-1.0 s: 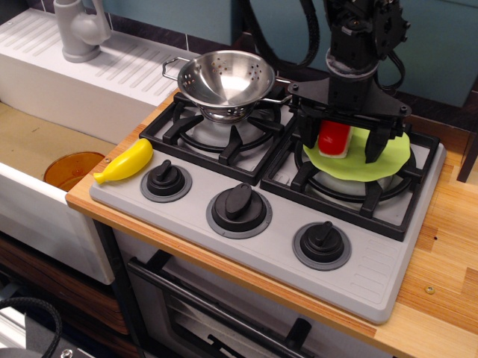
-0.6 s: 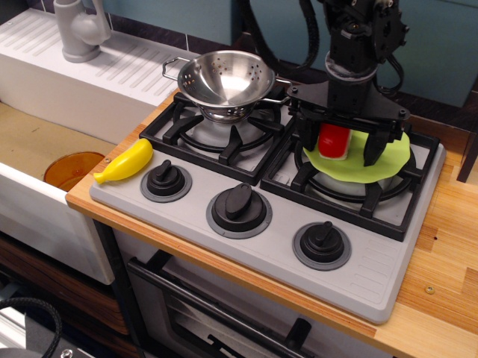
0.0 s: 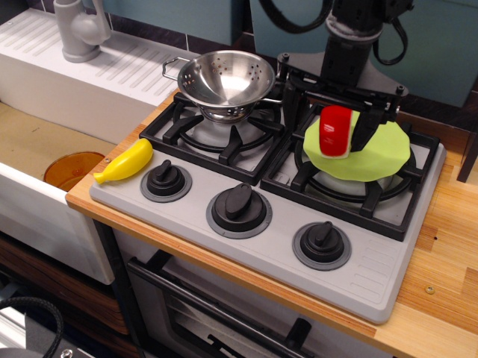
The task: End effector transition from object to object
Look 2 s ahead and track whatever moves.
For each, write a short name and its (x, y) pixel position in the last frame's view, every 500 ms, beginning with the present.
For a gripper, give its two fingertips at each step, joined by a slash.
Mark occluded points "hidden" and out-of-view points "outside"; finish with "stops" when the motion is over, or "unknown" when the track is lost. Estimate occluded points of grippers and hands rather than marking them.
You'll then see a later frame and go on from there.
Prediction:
black robot gripper: (290, 133)/(356, 151) (263, 93)/(324, 111) (178, 98)/(230, 119) (130, 136)/(175, 160) (105, 143)/(146, 168)

